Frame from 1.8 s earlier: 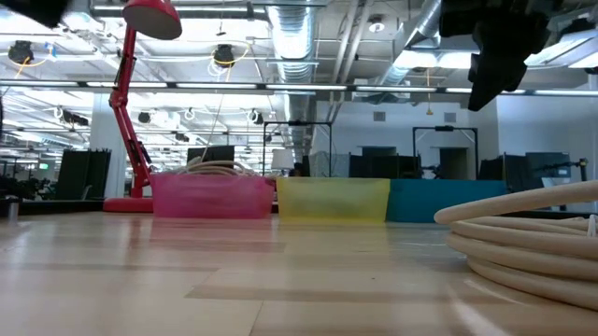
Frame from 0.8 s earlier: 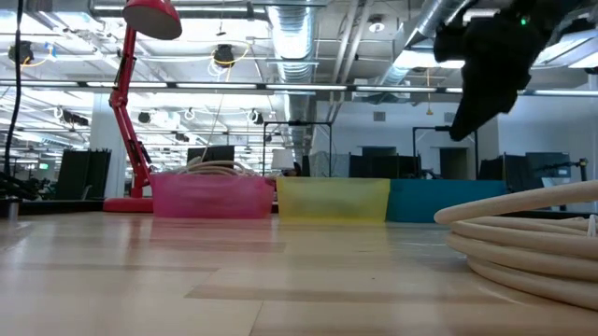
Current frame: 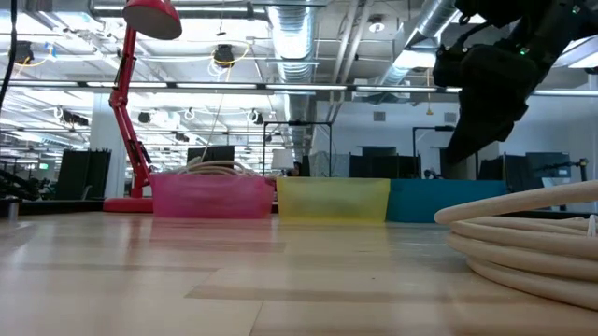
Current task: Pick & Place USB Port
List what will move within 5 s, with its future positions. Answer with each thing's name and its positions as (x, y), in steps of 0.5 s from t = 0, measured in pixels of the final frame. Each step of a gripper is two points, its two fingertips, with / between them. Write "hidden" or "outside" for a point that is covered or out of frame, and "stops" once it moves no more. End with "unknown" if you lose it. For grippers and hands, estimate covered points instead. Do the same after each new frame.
black coiled cable: hidden hidden hidden hidden hidden hidden hidden (209, 63) (250, 49) (265, 41) (271, 41)
robot's left gripper: outside outside outside outside outside outside outside (189, 89)/(190, 89) (262, 46)/(262, 46) (272, 32)/(272, 32) (272, 34)/(272, 34)
robot's right gripper: (447, 159)/(448, 162) (436, 150)/(437, 154) (440, 150)/(440, 154) (440, 150)/(440, 154) (440, 150)/(440, 154) (436, 152)/(437, 156) (444, 162)/(445, 165) (448, 142)/(447, 148) (354, 20)/(354, 33) (325, 10)/(327, 40) outside/(270, 25)

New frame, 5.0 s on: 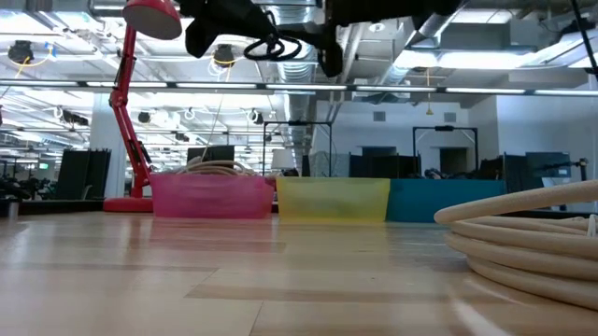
black coiled cable: (271, 41) (273, 43) (278, 48) (305, 62) (347, 82) (419, 114) (426, 158) hidden hidden hidden hidden
robot's left gripper: (272, 34)/(272, 34) (271, 35)/(271, 35) (271, 35)/(271, 34) (266, 44)/(270, 35) (255, 60)/(259, 51) stops
robot's right gripper: outside/(270, 25) (263, 14)/(264, 28) (264, 22)/(264, 23) (272, 43)/(272, 44) (322, 60)/(322, 60) (391, 96)/(391, 96) (416, 150)/(416, 150) (419, 186)/(419, 186) (415, 191)/(421, 192) (401, 125)/(407, 134) outside/(471, 14)

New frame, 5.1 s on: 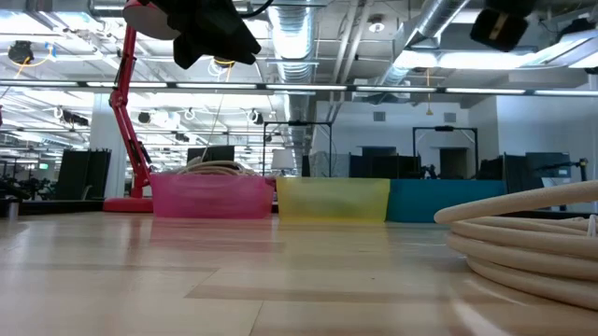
beige coiled cable: (540, 244) (540, 244) (540, 244) (540, 244) (540, 244) (557, 238) (479, 128) (397, 58) (346, 42) (340, 35) (342, 28)
robot's left gripper: (255, 61)/(259, 52) (255, 61)/(259, 52) (255, 61)/(259, 53) (254, 62)/(258, 53) (254, 62)/(258, 53) (254, 62)/(258, 54) (254, 62)/(258, 54) (265, 59)/(271, 46) (290, 20)/(293, 4) (289, 32)/(292, 16) (288, 33)/(292, 18)
robot's right gripper: outside outside outside outside/(565, 107) outside outside outside (386, 25)/(386, 25) (346, 22)/(346, 22) (341, 12)/(341, 12) (342, 2)/(342, 2)

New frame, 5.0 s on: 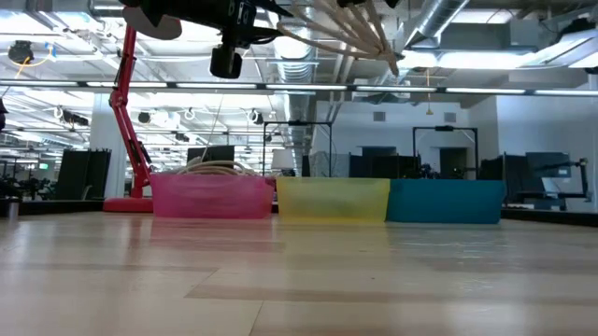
beige coiled cable: (342, 28) (345, 19) (350, 12) (352, 7) (348, 11) (345, 15) (334, 17) (324, 23) (319, 26) (310, 34) (305, 36)
robot's left gripper: (288, 33)/(292, 18) (289, 31)/(292, 16) (289, 31)/(292, 16) (297, 3)/outside outside (299, 0)/outside (299, 6)/outside (299, 9)/outside outside stops
robot's right gripper: (342, 2)/(342, 2) outside outside outside outside outside outside (307, 12)/(307, 12) (307, 2)/(307, 2) outside/(307, 2) outside

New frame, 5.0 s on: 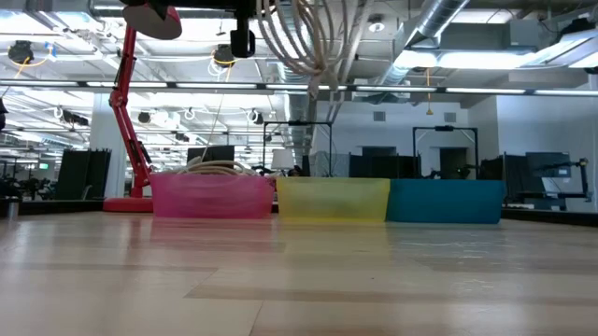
beige coiled cable: (305, 36) (281, 57) (246, 96) (235, 144) (231, 157) (231, 165) stops
robot's left gripper: outside (283, 22)/(283, 20) (250, 67)/(250, 66) (250, 128)/(251, 127) (247, 144)/(249, 142) (250, 142)/(257, 136) (250, 76)/(252, 71) outside outside outside outside

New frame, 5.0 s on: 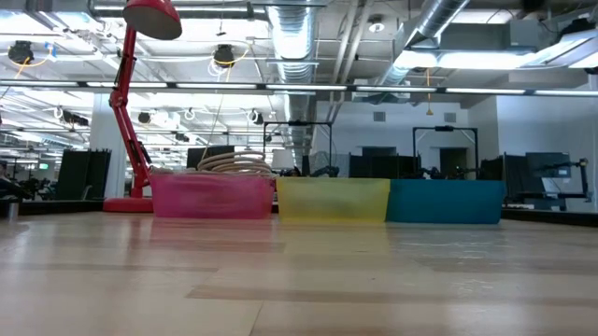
robot's left gripper: outside outside outside (144, 18)/(143, 17) (150, 43)/(149, 42) stops
robot's right gripper: outside outside outside (487, 31)/(487, 31) (478, 75)/(478, 75) (472, 80)/(472, 80) (480, 77)/(480, 77) (499, 71)/(499, 71) stops

